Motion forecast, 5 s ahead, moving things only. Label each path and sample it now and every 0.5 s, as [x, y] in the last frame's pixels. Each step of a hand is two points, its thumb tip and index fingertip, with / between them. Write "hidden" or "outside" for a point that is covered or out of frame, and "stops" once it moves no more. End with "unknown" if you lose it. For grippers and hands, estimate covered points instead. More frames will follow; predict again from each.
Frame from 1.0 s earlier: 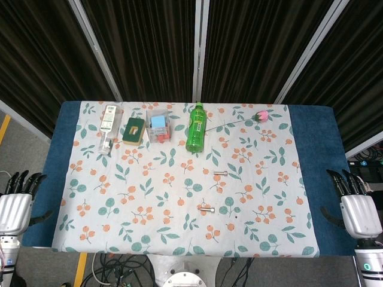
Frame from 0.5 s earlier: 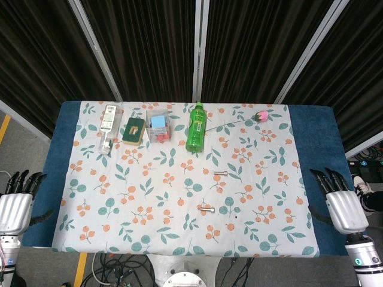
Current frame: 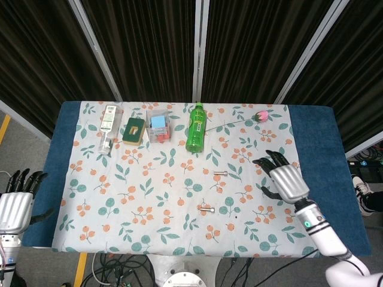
right robot hand: [262, 187]/[253, 161] [229, 176]/[222, 163] [220, 175]/[213, 166] [218, 175]/[211, 169] [218, 174]/[213, 169] [221, 171]/[217, 167] [223, 168]/[220, 163] [221, 167]/[217, 161] [218, 177]/[210, 166] [207, 210]/[196, 198] [205, 211]/[198, 204]

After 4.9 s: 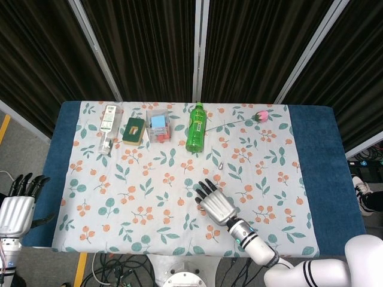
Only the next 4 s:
silver metal bolt: [208, 210] hidden hidden hidden [209, 198] stops
right robot hand: [205, 210]/[197, 203] [205, 212]/[199, 208] [205, 212]/[199, 208] [205, 211]/[199, 207] [209, 204]/[205, 200] [212, 199]/[208, 195] [212, 197]/[209, 192] [223, 190]/[218, 180] [239, 179]/[232, 163]

